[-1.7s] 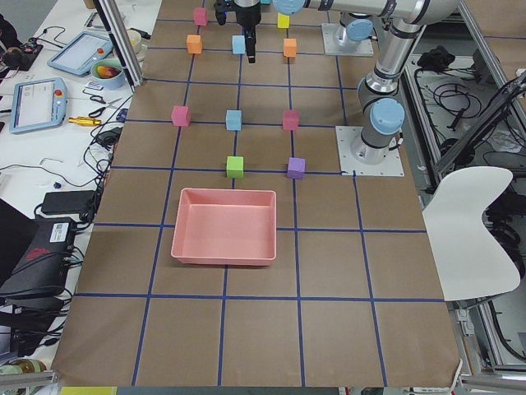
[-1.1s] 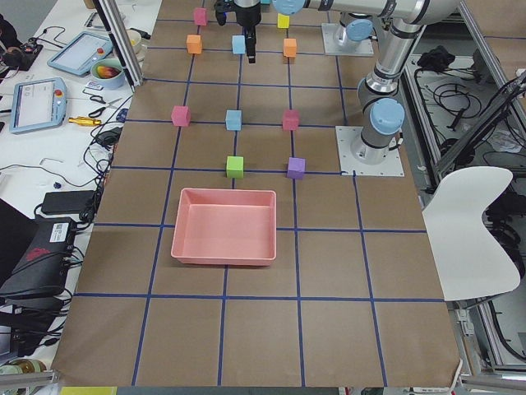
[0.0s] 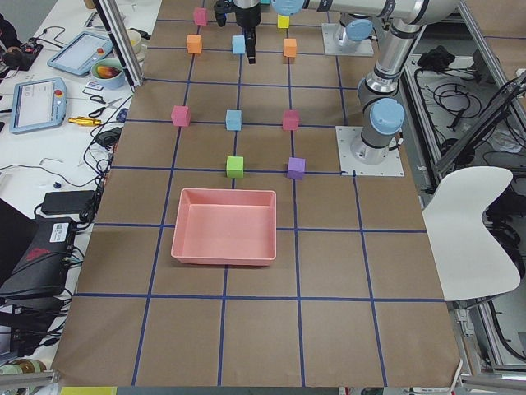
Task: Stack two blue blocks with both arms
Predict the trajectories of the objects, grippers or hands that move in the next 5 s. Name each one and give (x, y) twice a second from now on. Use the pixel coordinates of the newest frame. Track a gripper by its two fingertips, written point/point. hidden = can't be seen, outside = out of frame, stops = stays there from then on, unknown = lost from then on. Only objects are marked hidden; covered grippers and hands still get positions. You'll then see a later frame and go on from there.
left gripper: (251, 63)/(251, 56) (253, 64)/(253, 56) (253, 64)/(253, 57) (250, 65)/(250, 58) (246, 66)/(246, 59) (243, 68)/(243, 60) (239, 73)/(239, 66) (233, 90)/(234, 82) (228, 106)/(228, 99) (228, 114)/(229, 107) (230, 119)/(231, 111)
right gripper: outside outside outside outside outside outside outside outside (235, 47)/(235, 39) (239, 55)/(239, 48) (244, 66)/(244, 59)

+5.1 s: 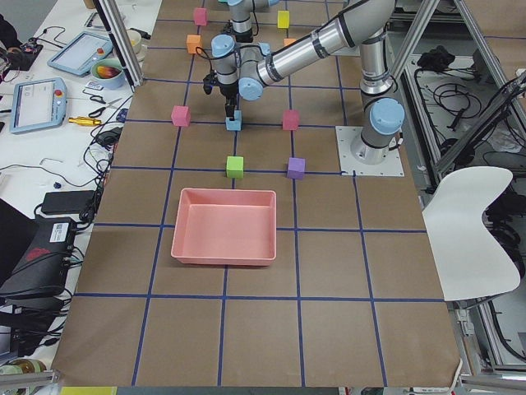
light blue block: (233, 120) (233, 120) (233, 120) (234, 116) (236, 98) (238, 80) (247, 70) (258, 64) (256, 68) stops
left gripper: (231, 120)/(232, 112) (231, 121)/(231, 113) (230, 123)/(231, 114) (231, 119)/(232, 111) (233, 100)/(234, 92) (236, 81)/(237, 73) (246, 71)/(246, 63) (256, 65)/(256, 57) (255, 69)/(255, 61) stops
right gripper: (246, 68)/(246, 62) (249, 71)/(249, 64) (252, 74)/(252, 67) (254, 73)/(254, 66) (255, 61)/(255, 54) (255, 49)/(255, 42) outside outside outside outside outside

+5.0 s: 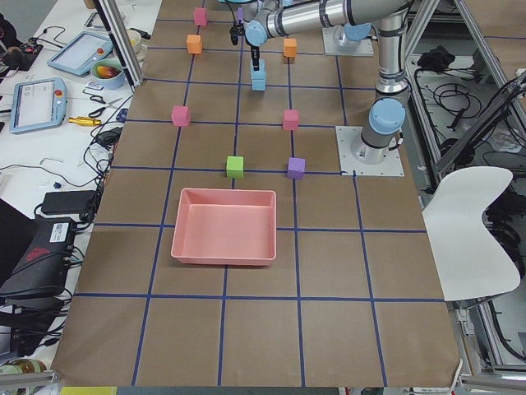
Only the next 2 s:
left gripper: (256, 70)/(256, 63) (257, 71)/(257, 63) (255, 71)/(255, 62) (248, 67)/(248, 59) (240, 63)/(240, 56)

